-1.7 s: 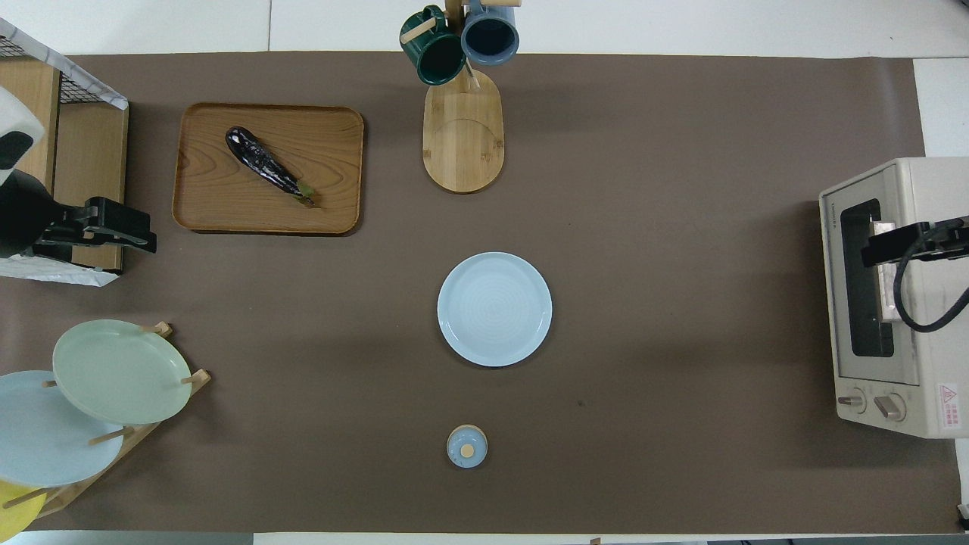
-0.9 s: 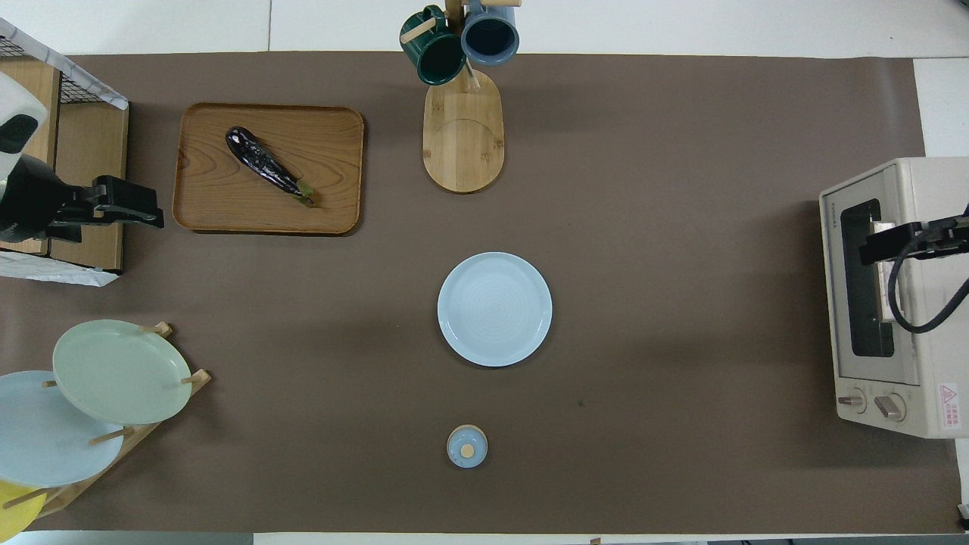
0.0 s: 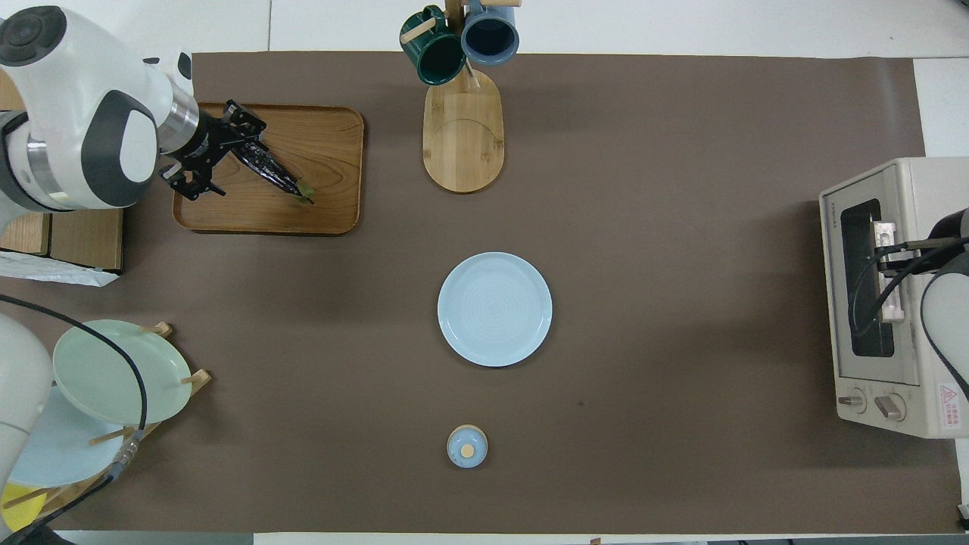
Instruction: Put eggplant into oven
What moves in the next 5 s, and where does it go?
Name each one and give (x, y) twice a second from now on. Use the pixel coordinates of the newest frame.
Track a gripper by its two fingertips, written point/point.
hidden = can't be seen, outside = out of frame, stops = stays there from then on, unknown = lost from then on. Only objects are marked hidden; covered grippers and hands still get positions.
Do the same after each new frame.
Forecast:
dark purple eggplant: (268, 163) (268, 163) (268, 163) (267, 161) (305, 150) (398, 231) (473, 300) (477, 311) (482, 308) hidden (483, 307)
toaster oven door with glass window: (869, 276) (859, 276) (848, 277) (813, 280) (787, 284) stops
robot's left gripper: (259, 145)/(220, 186) (267, 128)/(242, 174) (270, 143)/(248, 183) (258, 145)/(246, 165) (295, 123)/(277, 143) (429, 210)/(405, 220) (484, 278)/(460, 280) (486, 290)/(462, 290) (471, 269)/(416, 272) (309, 193)/(244, 201) (220, 195)/(147, 207)
robot's right gripper: (890, 268)/(890, 268) (884, 269)/(884, 269) (838, 263)/(838, 263) (767, 266)/(767, 266) (730, 267)/(730, 268) (701, 267)/(701, 267) (706, 253)/(671, 257) (722, 234)/(663, 241) (700, 232)/(640, 240) (538, 262)/(475, 258) (447, 291)/(391, 286)

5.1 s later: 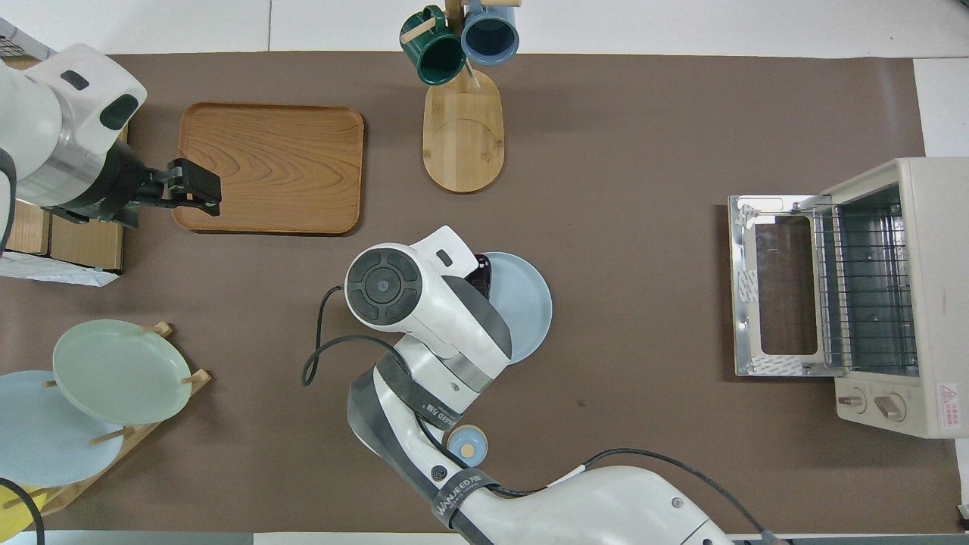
dark purple eggplant: (483, 307) (483, 307) (486, 319) (591, 254) hidden hidden hidden hidden hidden hidden hidden
light blue plate: (495, 309) (495, 309) (496, 318) (590, 259) hidden hidden (857, 274) hidden (860, 285) stops
robot's left gripper: (211, 204)/(135, 216) (217, 245)/(141, 256) (179, 244)/(101, 250) (161, 237)/(83, 244) (162, 231)/(84, 237) (158, 233)/(79, 236) (152, 236)/(73, 239) (147, 235)/(67, 239) stops
robot's right gripper: (450, 295)/(396, 290) (454, 309)/(425, 307) (442, 318)/(439, 318) (521, 267)/(519, 267) (706, 262)/(705, 263) (799, 278)/(798, 279) (811, 290)/(806, 291) (802, 266)/(774, 273) (709, 266)/(709, 266) (712, 276)/(712, 276) (722, 278)/(722, 278)

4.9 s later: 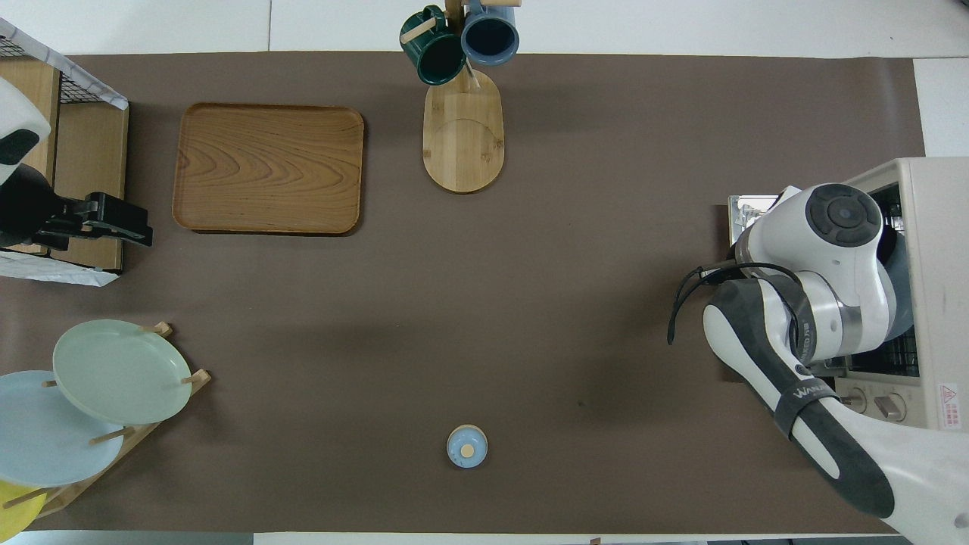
light blue plate: (860, 285) hidden hidden hidden (913, 282) stops
toaster oven door with glass window: (786, 285) (812, 281) (836, 278) (856, 277) (869, 276) stops
robot's right gripper: (723, 278)/(722, 278) (732, 277)/(732, 277) (836, 259)/(836, 259) (866, 263)/(866, 264) (909, 261)/(900, 264) (902, 210)/(853, 227) (921, 212)/(848, 230) (899, 228)/(820, 247) (909, 234)/(829, 249) (939, 238)/(854, 252) (929, 243)/(848, 251)

